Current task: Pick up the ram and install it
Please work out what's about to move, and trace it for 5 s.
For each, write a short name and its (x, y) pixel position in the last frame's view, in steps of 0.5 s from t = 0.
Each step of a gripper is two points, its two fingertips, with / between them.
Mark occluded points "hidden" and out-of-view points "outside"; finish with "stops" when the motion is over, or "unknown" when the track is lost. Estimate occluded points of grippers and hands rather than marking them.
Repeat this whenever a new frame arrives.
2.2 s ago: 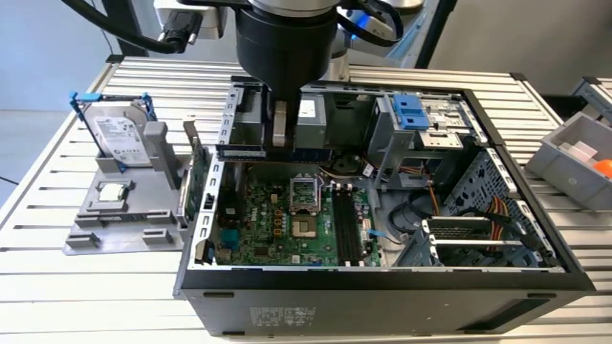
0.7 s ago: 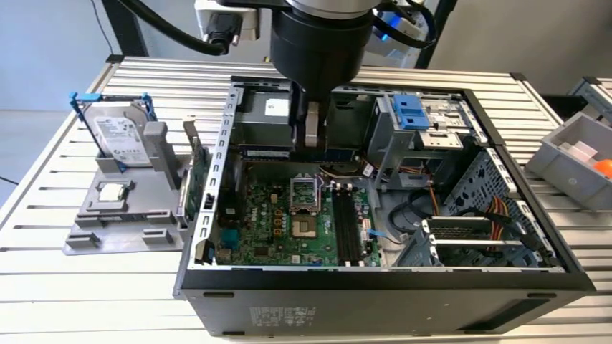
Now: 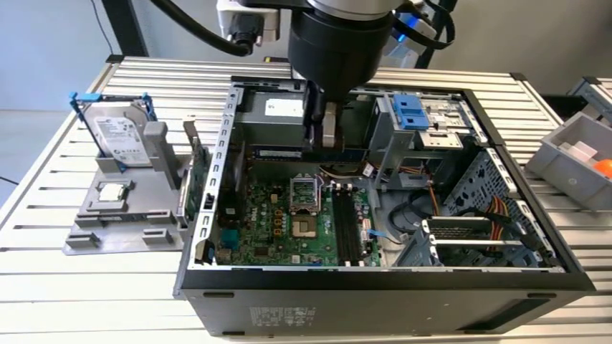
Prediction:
RAM stick: (310, 153) (319, 153) (326, 154) (331, 154) (336, 155) (340, 155) (345, 154) (351, 151) (356, 148) (361, 144) (362, 142)
gripper: (310, 156)/(310, 156) (318, 156)/(318, 156) (326, 156)/(326, 156) (332, 156)/(332, 156) (332, 156)/(332, 156) (341, 156)/(341, 156) (345, 156)/(345, 156) (350, 154)/(350, 154) (355, 150)/(355, 150) (360, 146)/(360, 146) (362, 143)/(362, 143)

